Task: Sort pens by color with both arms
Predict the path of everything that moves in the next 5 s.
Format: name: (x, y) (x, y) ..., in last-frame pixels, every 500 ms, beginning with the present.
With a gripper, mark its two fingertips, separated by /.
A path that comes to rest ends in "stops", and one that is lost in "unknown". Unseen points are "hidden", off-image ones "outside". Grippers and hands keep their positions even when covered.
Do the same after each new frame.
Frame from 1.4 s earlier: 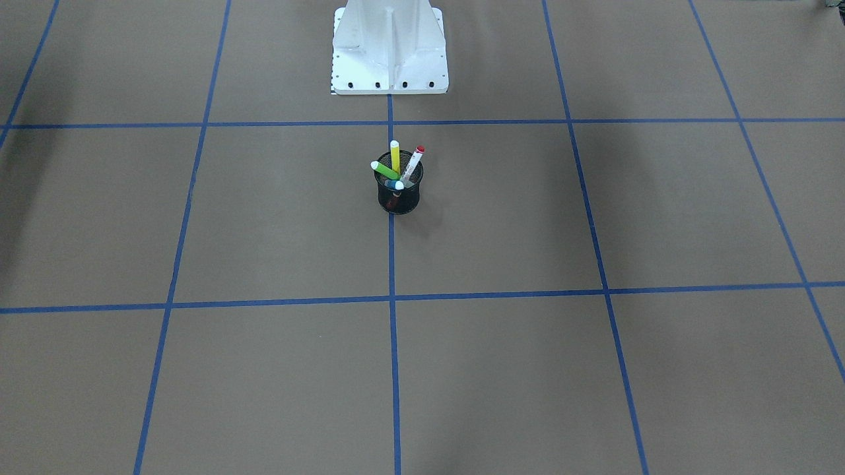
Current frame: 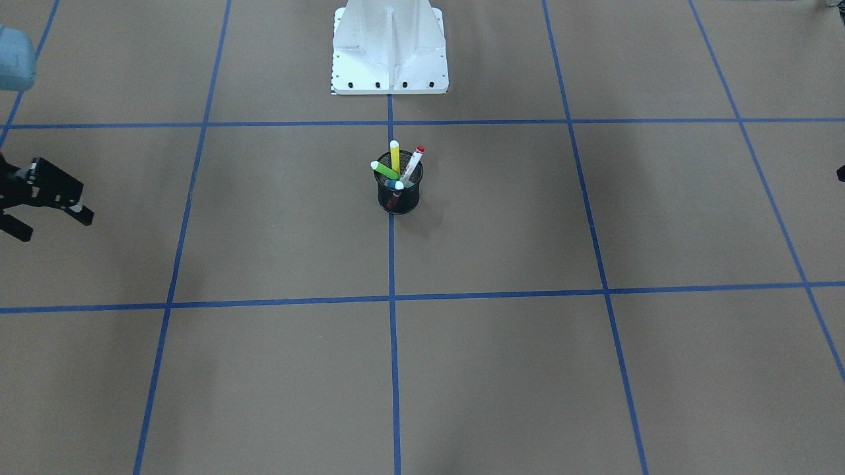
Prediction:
robot's left gripper: outside/(842, 179) outside/(823, 182) outside/(814, 183) outside/(812, 184) stops
robot's right gripper: (85, 222)/(27, 237) (245, 201)/(184, 205) (380, 193)/(323, 190) (434, 190)/(385, 185) (421, 191)/(386, 190) (412, 191)/(387, 191) (408, 190)/(388, 190) (402, 191)/(389, 191) (402, 183)/(393, 183) (397, 173)/(387, 173) (380, 202)/(369, 202)

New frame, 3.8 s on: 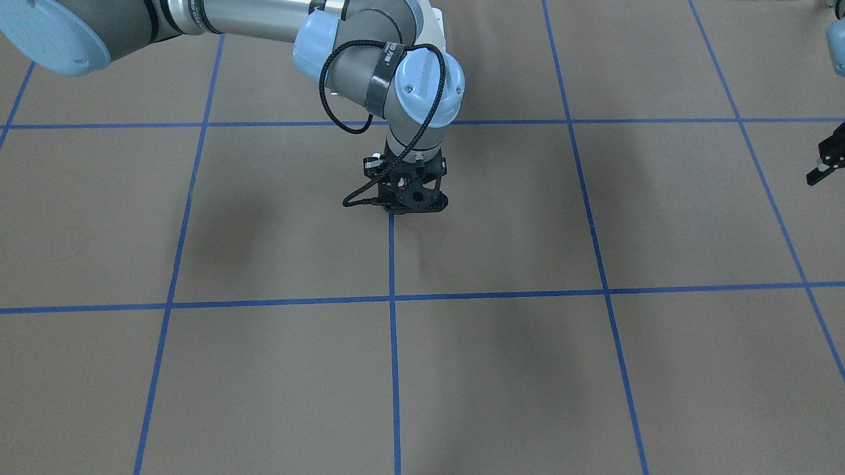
blue marker: hidden hidden hidden (363, 259) (358, 285) (352, 315) (343, 342) (309, 334) (304, 326) (299, 317) (298, 317)
robot's left gripper: outside/(811, 183) outside/(811, 183) outside/(809, 183) outside/(803, 184) outside/(797, 185) outside/(795, 185) outside/(795, 185) outside/(794, 186) (816, 213)/(763, 195) (709, 209)/(661, 201) (555, 182)/(506, 182)
robot's right gripper: (402, 187)/(393, 188) (400, 173)/(390, 174) (387, 185)/(376, 185) (371, 237)/(359, 238) (374, 300)/(363, 299) (351, 340)/(340, 339) (362, 345)/(329, 341) (391, 335)/(334, 331) (377, 302)/(323, 296) (355, 263)/(299, 257) (296, 226)/(237, 223)

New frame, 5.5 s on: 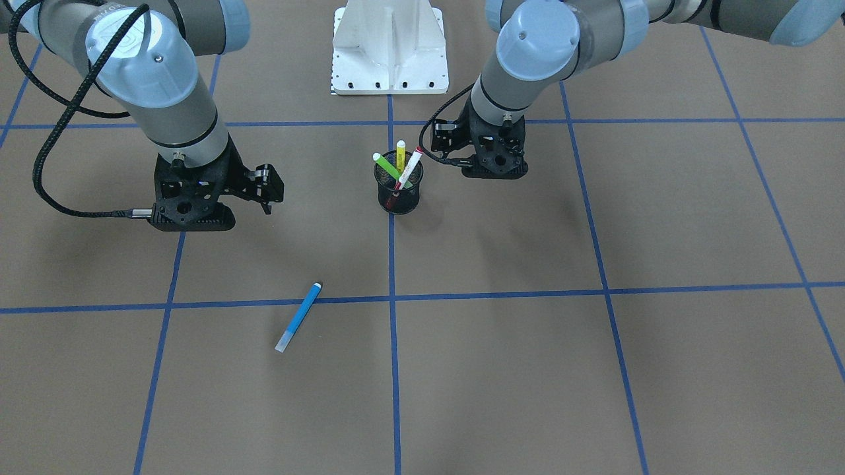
white marker with red cap: (407, 177) (407, 177) (407, 177) (407, 177) (407, 177) (406, 177) (406, 180) (405, 177) (400, 165) (395, 153) (379, 217)
yellow marker: (400, 170) (400, 170) (400, 170) (400, 170) (400, 170) (400, 170) (401, 172) (402, 178) (400, 184) stops
robot's left gripper: (483, 158)/(441, 156) (447, 155)/(421, 153) (436, 157)/(411, 154) (431, 155)/(409, 152) (428, 153)/(410, 151) (426, 157)/(408, 154) (422, 156)/(411, 154) (417, 152)/(408, 150) (411, 138)/(402, 136) (411, 121)/(401, 119) (412, 148)/(402, 145)

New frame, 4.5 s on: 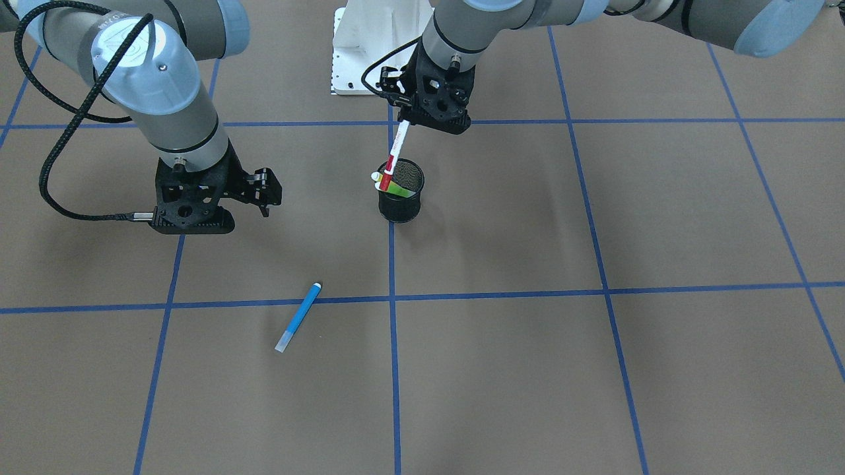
white marker with red cap: (395, 153) (379, 219) (363, 284) (349, 326) (338, 341) stops
robot's left gripper: (411, 121)/(401, 119) (412, 150)/(402, 146) (392, 247)/(382, 243) (359, 311)/(349, 307) (354, 319)/(341, 315) (374, 319)/(329, 304) (412, 300)/(362, 284) (487, 266)/(436, 251) (556, 234)/(506, 212) (571, 231)/(522, 208) (571, 231)/(522, 208)
robot's right gripper: (264, 212)/(205, 213) (264, 213)/(205, 213) (265, 212)/(206, 213) (265, 212)/(206, 213) (265, 212)/(206, 213) (267, 212)/(208, 213) (275, 212)/(216, 213) (299, 207)/(242, 207) (338, 194)/(285, 192) (376, 193)/(330, 201) (386, 194)/(349, 207)

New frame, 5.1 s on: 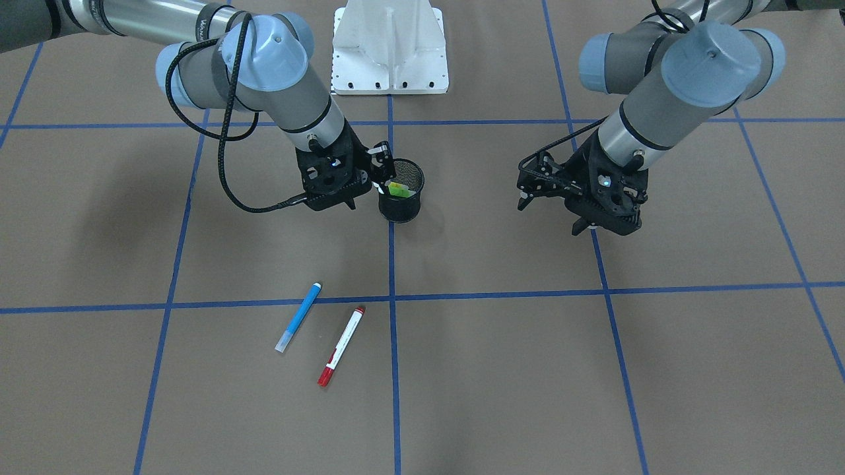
green marker: (396, 189) (396, 189) (396, 189) (396, 189) (395, 189) (395, 189) (392, 187) (386, 198) (381, 212) (375, 226) (376, 288)
robot's right gripper: (387, 193)/(352, 206) (395, 183)/(371, 195) (399, 190)/(377, 202) (397, 186)/(380, 196) (393, 187)/(378, 195) (391, 188)/(381, 194) (390, 190)/(382, 195) (390, 188)/(381, 194) (385, 166)/(375, 171) (367, 191)/(355, 194) (361, 264)/(350, 264)

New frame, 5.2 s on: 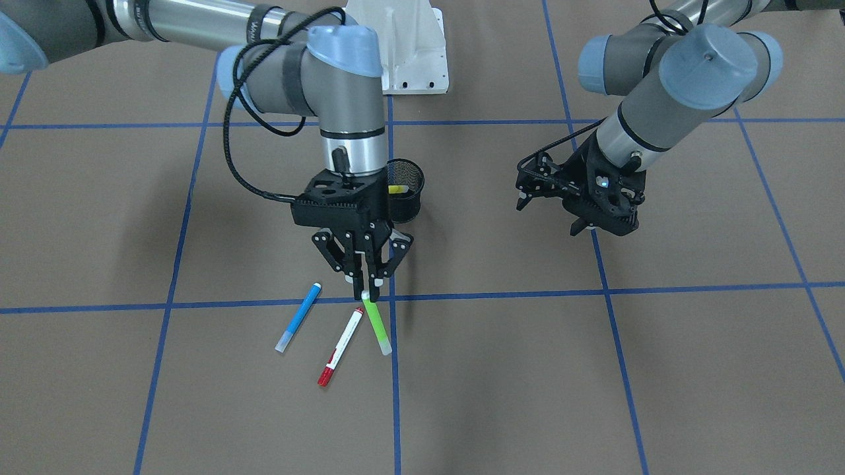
green marker: (378, 323) (384, 360) (399, 367) (419, 355) (425, 354) stops
robot's left gripper: (570, 232)/(521, 208) (577, 236)/(529, 210) (578, 233)/(532, 206) (578, 233)/(531, 206) (569, 228)/(520, 206) (526, 210)/(475, 199) (460, 177)/(404, 174) (427, 174)/(373, 174) (401, 187)/(352, 190) (399, 193)/(361, 196) (396, 192)/(367, 194)
robot's right gripper: (372, 301)/(360, 300) (386, 352)/(375, 349) (399, 344)/(387, 340) (421, 342)/(372, 329) (414, 353)/(358, 340) (351, 337)/(290, 334) (262, 321)/(202, 328) (219, 313)/(160, 323) stops

